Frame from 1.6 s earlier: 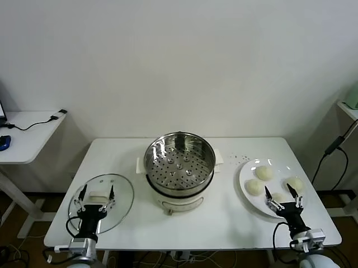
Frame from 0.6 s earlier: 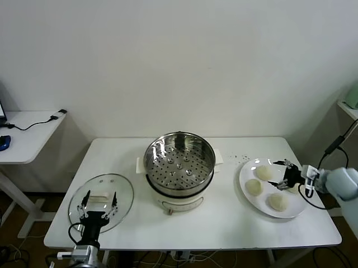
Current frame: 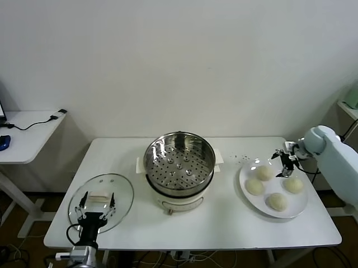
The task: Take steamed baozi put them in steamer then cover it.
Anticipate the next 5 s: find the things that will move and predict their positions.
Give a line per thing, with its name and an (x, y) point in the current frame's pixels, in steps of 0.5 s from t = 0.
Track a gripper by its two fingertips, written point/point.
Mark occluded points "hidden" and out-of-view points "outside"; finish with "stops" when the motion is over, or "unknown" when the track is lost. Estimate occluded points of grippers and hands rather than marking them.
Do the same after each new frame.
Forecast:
white baozi: (264, 173) (264, 172) (263, 172) (263, 169) (255, 150) (226, 130) (190, 133) (181, 147) (181, 152) stops
robot's left gripper: (88, 192)/(113, 193) (85, 193)/(110, 194) (85, 194)/(110, 195) (85, 195)/(109, 196) (84, 196)/(109, 197) (85, 197)/(110, 198) (86, 195)/(111, 197) (86, 197)/(111, 199) (86, 199)/(111, 201) stops
robot's right gripper: (270, 163)/(274, 180) (265, 164)/(269, 181) (263, 167)/(268, 181) (264, 165)/(268, 178) (248, 136)/(256, 149) (202, 112)/(217, 122) (174, 133)/(191, 136) (173, 151)/(190, 152) (173, 150)/(193, 151) (190, 130)/(208, 141) (240, 139)/(246, 159)

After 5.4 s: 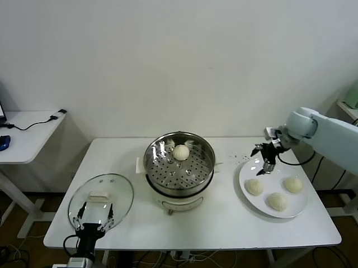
white baozi: (255, 187) (255, 187) (255, 187) (253, 181) (248, 156) (214, 133) (179, 142) (164, 162) (163, 165) stops
robot's right gripper: (256, 164)/(261, 182) (256, 179)/(261, 197) (254, 179)/(258, 196) (254, 177)/(257, 191) (246, 140)/(248, 154) (202, 124)/(204, 139) (170, 143)/(172, 157) (164, 158)/(167, 173) (166, 154)/(170, 172) (202, 141)/(207, 159) (252, 160)/(258, 180)

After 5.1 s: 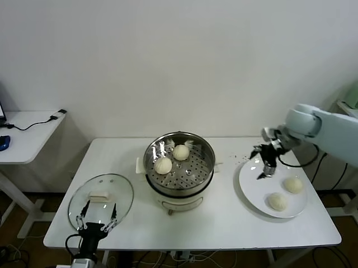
white baozi: (277, 202) (277, 202) (277, 202) (273, 186) (268, 171) (241, 145) (202, 142) (183, 163) (181, 171) (178, 178) (178, 180)
robot's left gripper: (90, 200)/(115, 204) (89, 204)/(114, 207) (89, 205)/(114, 208) (89, 205)/(114, 208) (90, 206)/(114, 209) (90, 208)/(115, 211) (92, 206)/(117, 208) (90, 207)/(115, 210) (91, 208)/(116, 211) stops
robot's right gripper: (258, 166)/(264, 186) (275, 186)/(281, 205) (277, 192)/(283, 211) (275, 193)/(280, 209) (267, 171)/(275, 185) (231, 129)/(244, 140) (184, 142)/(201, 148) (171, 171)/(189, 174) (169, 179)/(190, 181) (174, 163)/(195, 168) (216, 132)/(228, 150)

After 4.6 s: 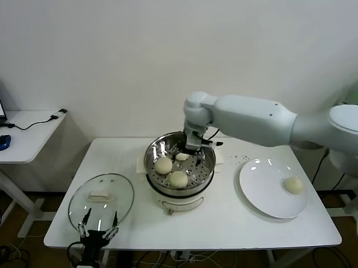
white baozi: (293, 185) (293, 185) (293, 185) (293, 185) (293, 185) (290, 180) (264, 154) (238, 129) (211, 138) (197, 152) (196, 160)
robot's right gripper: (179, 155)/(200, 163) (229, 133)/(238, 152) (275, 158)/(280, 177) (293, 173)/(298, 191) (291, 177)/(295, 195) (292, 178)/(295, 193) (280, 159)/(282, 173) (234, 122)/(235, 137) (204, 132)/(206, 146) (197, 150)/(200, 163) (196, 157)/(199, 172)

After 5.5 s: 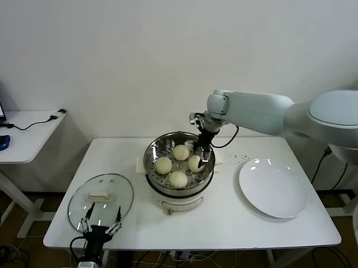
glass lid with white handle: (101, 204) (101, 204) (101, 204) (101, 204) (101, 204) (101, 204) (101, 204) (100, 203) (95, 200) (87, 194) (84, 176)
robot's left gripper: (95, 203)/(120, 207) (93, 200)/(118, 203) (91, 194)/(116, 199) (91, 187)/(114, 195) (94, 185)/(104, 200) (92, 185)/(96, 199) (94, 180)/(99, 193) (95, 178)/(99, 187) (97, 182)/(98, 184) (88, 174)/(89, 176) (73, 152)/(74, 153)
robot's right gripper: (196, 151)/(200, 167) (195, 130)/(195, 150) (207, 119)/(196, 136) (236, 130)/(220, 140) (267, 155)/(248, 161) (276, 170)/(257, 174) (279, 176)/(260, 180) (279, 179)/(260, 184) (279, 180)/(259, 185) (280, 177)/(261, 182) (278, 173)/(259, 178)

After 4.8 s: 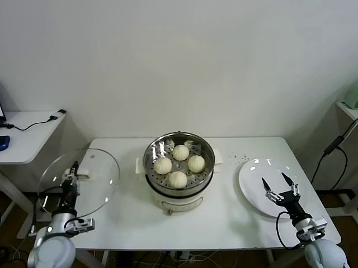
glass lid with white handle: (79, 184) (92, 164) (134, 156) (173, 157) (184, 158) (180, 159) stops
robot's left gripper: (77, 162)/(78, 163) (85, 140)/(86, 142) (127, 133)/(128, 134) (167, 133)/(167, 134) (180, 135)/(180, 137) (178, 136)/(178, 138) (176, 138)/(176, 140) (177, 139)/(177, 141) (177, 140)/(178, 142) (178, 135)/(179, 147) (164, 135)/(170, 153)

